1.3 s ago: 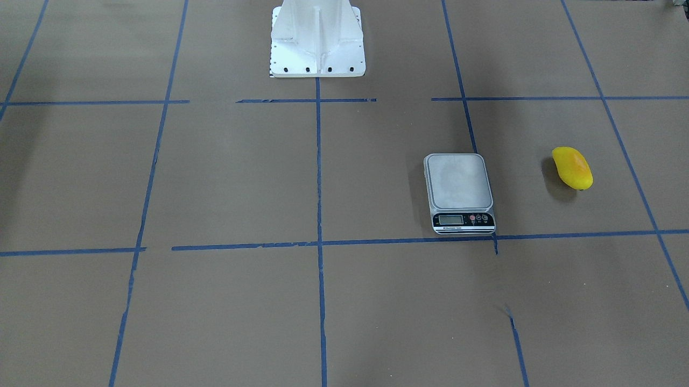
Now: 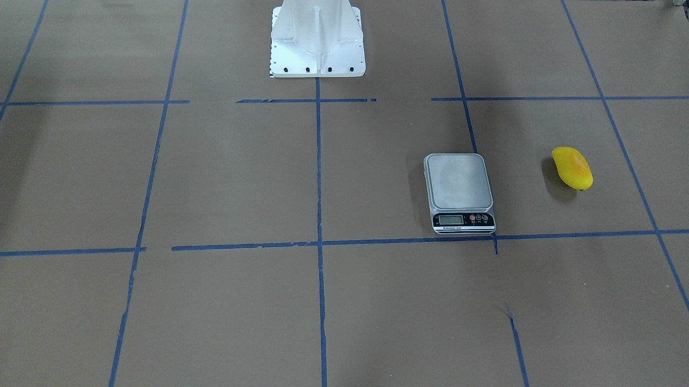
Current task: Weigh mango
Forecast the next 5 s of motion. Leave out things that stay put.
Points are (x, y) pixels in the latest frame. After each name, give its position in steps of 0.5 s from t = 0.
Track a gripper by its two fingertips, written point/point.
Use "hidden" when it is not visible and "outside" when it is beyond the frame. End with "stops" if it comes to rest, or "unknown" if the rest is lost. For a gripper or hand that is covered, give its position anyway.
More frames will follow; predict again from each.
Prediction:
yellow mango: (573, 168) (573, 168) (573, 168) (568, 168) (535, 169) (502, 170) (476, 169) (455, 168) stops
black robot gripper: outside outside outside (556, 175)/(582, 168) (524, 177)/(550, 169) (491, 178)/(517, 170) (465, 177)/(491, 169) (442, 175)/(469, 168) outside outside outside

